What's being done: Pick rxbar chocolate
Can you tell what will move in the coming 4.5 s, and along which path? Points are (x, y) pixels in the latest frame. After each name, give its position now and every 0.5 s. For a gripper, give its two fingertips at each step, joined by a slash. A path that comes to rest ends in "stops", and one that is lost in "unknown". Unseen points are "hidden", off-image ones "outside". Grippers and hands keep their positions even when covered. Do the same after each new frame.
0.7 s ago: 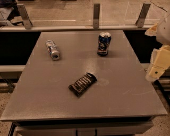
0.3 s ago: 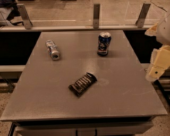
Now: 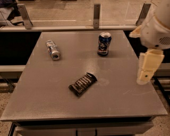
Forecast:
black rxbar chocolate bar: (83, 84) (83, 84) (83, 84) (83, 84) (83, 84) (83, 84) (83, 84) (82, 80) (81, 75) (80, 72)
robot gripper: (130, 36)/(141, 83) (97, 46)/(119, 90) (82, 51)/(109, 91) (75, 54)/(105, 88) (69, 57)/(100, 86) (70, 66)/(98, 87) (72, 75)/(96, 88) (75, 72)/(93, 83) (78, 68)/(91, 78) (80, 66)/(90, 75)

